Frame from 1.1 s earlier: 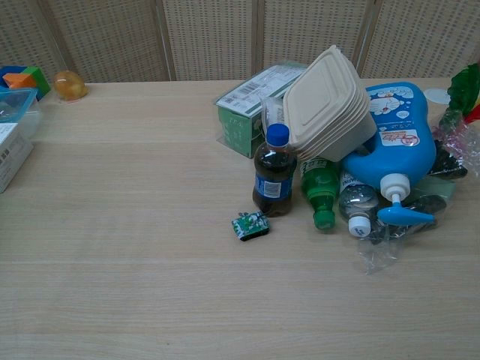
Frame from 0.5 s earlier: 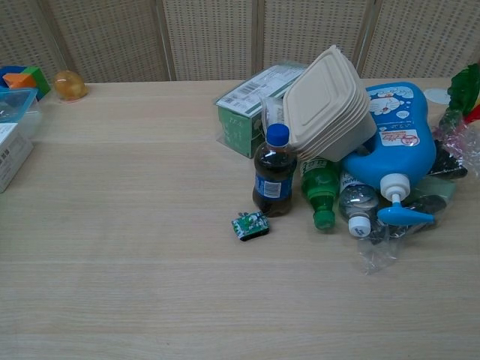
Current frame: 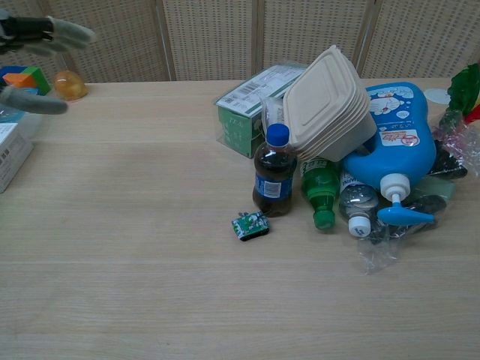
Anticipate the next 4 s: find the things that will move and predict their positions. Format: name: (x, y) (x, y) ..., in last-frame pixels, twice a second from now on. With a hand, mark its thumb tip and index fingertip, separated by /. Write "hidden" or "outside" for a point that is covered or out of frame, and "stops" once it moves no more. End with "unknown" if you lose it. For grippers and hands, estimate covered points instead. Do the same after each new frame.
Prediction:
cola bottle with blue cap: (274, 173) (274, 173) (274, 173) (274, 171) (269, 163) (247, 127) (223, 87) hidden hidden
stack of beige takeout containers: (329, 107) (329, 107) (329, 107) (332, 112) (337, 122) (338, 130) stops
blue pump detergent bottle: (395, 146) (395, 146) (395, 146) (402, 145) (410, 144) stops
pink and clear plastic bag: (457, 142) (457, 142) (457, 142) (462, 140) (466, 137) stops
five-fingered robot hand: (66, 107)/(95, 36) (196, 153)/(215, 88) (254, 173)/(262, 113) (277, 182)/(281, 125) (280, 177)/(281, 126) (258, 140)/(262, 98) (233, 101)/(245, 66) outside outside

